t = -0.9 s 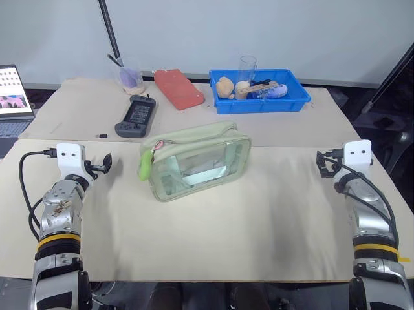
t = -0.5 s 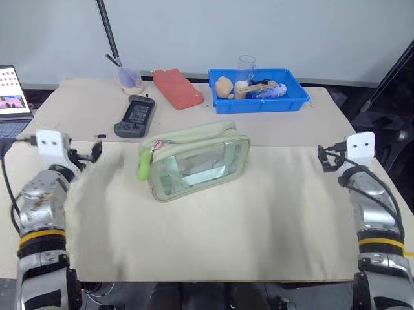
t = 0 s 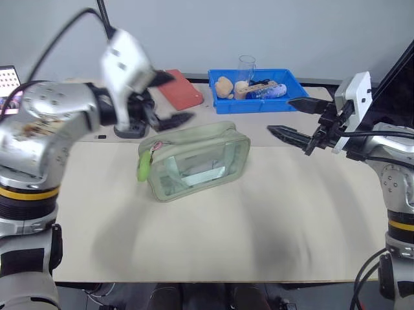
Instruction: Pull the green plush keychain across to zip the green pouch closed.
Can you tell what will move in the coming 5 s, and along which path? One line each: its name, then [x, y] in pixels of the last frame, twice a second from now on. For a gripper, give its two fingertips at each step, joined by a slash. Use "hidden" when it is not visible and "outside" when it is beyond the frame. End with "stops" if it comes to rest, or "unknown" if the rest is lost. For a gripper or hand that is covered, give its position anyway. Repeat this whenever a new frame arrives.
green zip pouch with clear window: [196, 161] [196, 161] [199, 162] [202, 163] [205, 164] [205, 164] [202, 164] stops
green plush ring keychain: [145, 165] [145, 165] [145, 161] [146, 157] [146, 154] [148, 154] [143, 154] [149, 148] [167, 140] [184, 133] [187, 132]
left gripper: [195, 114]/[175, 78] [212, 154]/[202, 127] [217, 162]/[212, 129] [221, 171]/[222, 132] [222, 183]/[226, 141] [170, 170]/[162, 137] [145, 160]/[137, 145] [146, 156]/[140, 147] [153, 162]/[147, 145] [161, 167]/[154, 143] [161, 164]/[154, 149]
right gripper: [267, 127]/[287, 101] [237, 143]/[254, 110] [242, 152]/[257, 123] [247, 161]/[259, 136] [252, 165]/[259, 150] [251, 161]/[256, 153] [248, 159]/[253, 154] [247, 159]/[252, 154] [247, 159]/[252, 154] [247, 159]/[252, 154] [230, 151]/[237, 140]

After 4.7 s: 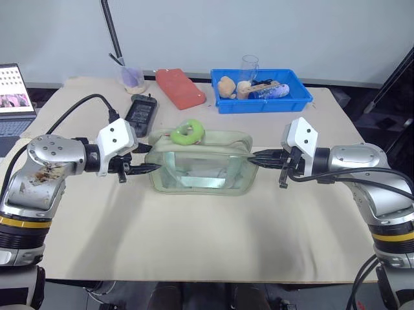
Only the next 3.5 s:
green plush ring keychain: [188, 132] [187, 133] [186, 134] [192, 128] [198, 121] [247, 115] [276, 150] [259, 179]
left gripper: [161, 166]/[154, 148] [161, 163]/[154, 150] [161, 160]/[153, 153] [161, 160]/[153, 153] [161, 160]/[153, 153] [160, 158]/[153, 151] [162, 155]/[155, 148] [162, 154]/[155, 147]
right gripper: [247, 159]/[252, 154] [218, 146]/[227, 130] [189, 134]/[203, 107] [195, 128]/[205, 110] [205, 118]/[210, 110] [256, 117]/[259, 113] [280, 153]/[283, 150] [257, 179]/[260, 176]

